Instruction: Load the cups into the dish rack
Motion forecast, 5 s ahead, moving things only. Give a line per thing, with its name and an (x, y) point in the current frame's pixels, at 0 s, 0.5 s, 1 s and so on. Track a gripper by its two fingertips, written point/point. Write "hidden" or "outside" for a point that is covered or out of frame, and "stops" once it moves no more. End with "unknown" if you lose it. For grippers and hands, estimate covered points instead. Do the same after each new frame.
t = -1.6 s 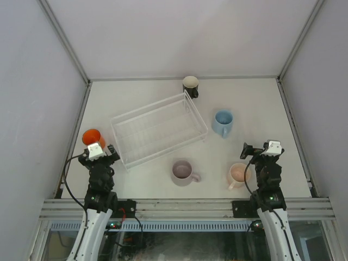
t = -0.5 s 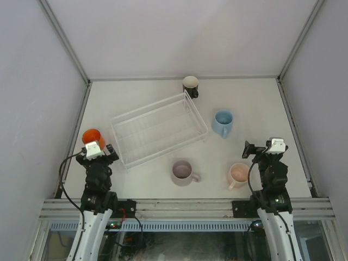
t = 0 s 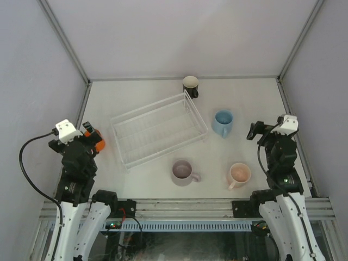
orange mug with black handle: (94, 140) (94, 140) (94, 140) (94, 140) (94, 140) (94, 135) (100, 125) (106, 103) (133, 88) (151, 86) (158, 86)
robot's left gripper: (68, 138)/(89, 126) (72, 137)/(91, 125) (64, 153)/(79, 139) (73, 152)/(84, 141) (80, 149)/(87, 142) (86, 141)/(87, 140) (93, 130)/(93, 130) (96, 110)/(96, 110) (126, 92)/(126, 92) (150, 90)/(150, 90) (154, 91)/(154, 91)
robot's right gripper: (253, 123)/(274, 127) (242, 115)/(261, 120) (223, 112)/(238, 114) (215, 115)/(229, 116) (214, 117)/(227, 118) (219, 120)/(232, 122) (216, 125)/(228, 126) (205, 123)/(213, 126) (180, 112)/(184, 117) (167, 102)/(167, 107) (159, 99)/(159, 103)

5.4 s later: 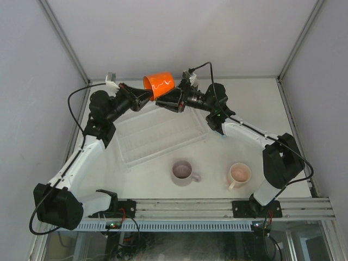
orange mug with black handle: (159, 86) (160, 90) (175, 94) (180, 102) (181, 105) hidden hidden (183, 106) stops
robot's left gripper: (155, 91)/(155, 91) (155, 98)/(156, 95) (130, 116)/(137, 108) (124, 129)/(135, 118) (119, 130)/(131, 120) (117, 132)/(131, 122) (117, 134)/(130, 123) (123, 136)/(136, 127) (124, 138)/(137, 131) (136, 137)/(149, 131) (149, 139)/(163, 135)
robot's right gripper: (155, 100)/(155, 102) (156, 105)/(157, 105) (173, 109)/(174, 109) (178, 115)/(179, 115) (180, 113)/(182, 113) (182, 118)/(183, 118) (179, 115)/(184, 116) (177, 114)/(184, 115) (189, 111)/(198, 112) (231, 146)/(241, 151) (236, 161)/(244, 166)

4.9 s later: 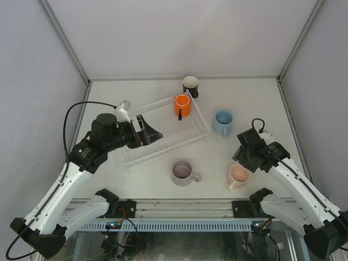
peach pink mug: (239, 175) (239, 175) (239, 176) (241, 176) (233, 152) (212, 114) (189, 102) (176, 100) (173, 98) stops
robot's left gripper: (148, 139)/(162, 135) (148, 138)/(161, 134) (149, 139)/(162, 136) (150, 139)/(162, 137) (167, 139)/(173, 136) (179, 131)/(182, 129) (182, 125)/(184, 124) (184, 117)/(184, 116) (179, 113)/(179, 112) stops
robot's right gripper: (236, 160)/(244, 165) (231, 163)/(239, 168) (230, 166)/(234, 169) (234, 169)/(234, 169) (231, 144)/(231, 144) (213, 106)/(213, 106) (193, 93)/(193, 93) (180, 93)/(180, 93) (179, 92)/(179, 92) (178, 93)/(178, 93) (176, 95)/(176, 95)

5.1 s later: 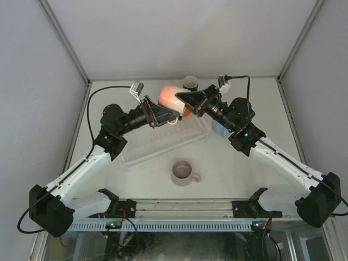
peach pink mug: (173, 101) (173, 100) (177, 105) (180, 106) (187, 109) (187, 112) (188, 116) stops
robot's left gripper: (178, 115)/(179, 113) (180, 115)/(180, 114) (179, 118)/(180, 118) (178, 119)/(180, 119) (185, 122)/(188, 122) (184, 124)/(186, 124) (184, 129)/(187, 129) (187, 129)/(189, 129) (186, 129)/(192, 130) (181, 128)/(193, 129) (168, 111)/(182, 110)
robot's right gripper: (176, 96)/(176, 96) (177, 93)/(177, 94) (179, 99)/(181, 102) (203, 107)/(207, 111) (223, 114)/(231, 119) (234, 117)/(242, 122) (235, 117)/(243, 122) (235, 117)/(243, 122) (235, 118)/(243, 124) (232, 119)/(241, 124) (222, 118)/(231, 121)

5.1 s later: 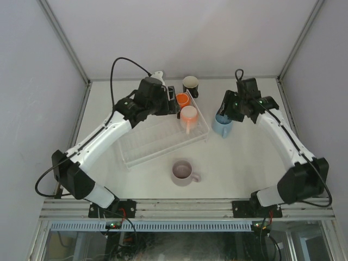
light blue mug: (223, 123) (223, 123) (223, 123) (223, 124) (226, 111) (224, 96) (205, 88) (190, 81) (185, 81) (182, 82) (181, 81)
robot's left gripper: (167, 109)/(180, 108) (155, 110)/(164, 107) (144, 101)/(150, 94) (148, 104)/(152, 99) (162, 111)/(166, 106) (174, 108)/(179, 101) (182, 101)/(186, 94) (183, 96)/(185, 89) (184, 94)/(184, 88) (186, 98)/(185, 93) (185, 98)/(185, 95)
robot's right gripper: (219, 114)/(228, 117) (211, 111)/(220, 113) (209, 120)/(217, 121) (214, 122)/(214, 122) (220, 115)/(220, 115) (220, 86)/(220, 86) (202, 82)/(202, 82) (189, 81)/(189, 81) (185, 77)/(185, 77) (182, 79)/(182, 79) (181, 78)/(181, 78)

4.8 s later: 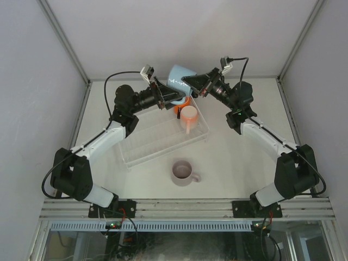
light blue mug: (182, 82) (180, 80) (179, 86) (173, 96) (161, 114) (164, 114) (164, 113) (164, 111) stops
robot's left gripper: (186, 99)/(185, 94) (185, 97)/(185, 95) (182, 101)/(182, 99) (173, 110)/(174, 109) (157, 126)/(160, 125) (160, 126)/(163, 126) (159, 125)/(162, 125) (159, 122)/(162, 123) (158, 123)/(162, 124) (155, 124)/(163, 125) (153, 124)/(161, 125)
robot's right gripper: (182, 79)/(182, 79) (181, 78)/(181, 78) (177, 83)/(178, 85) (185, 96)/(188, 98) (205, 102)/(209, 104) (213, 107)/(218, 109) (216, 108)/(220, 110) stops

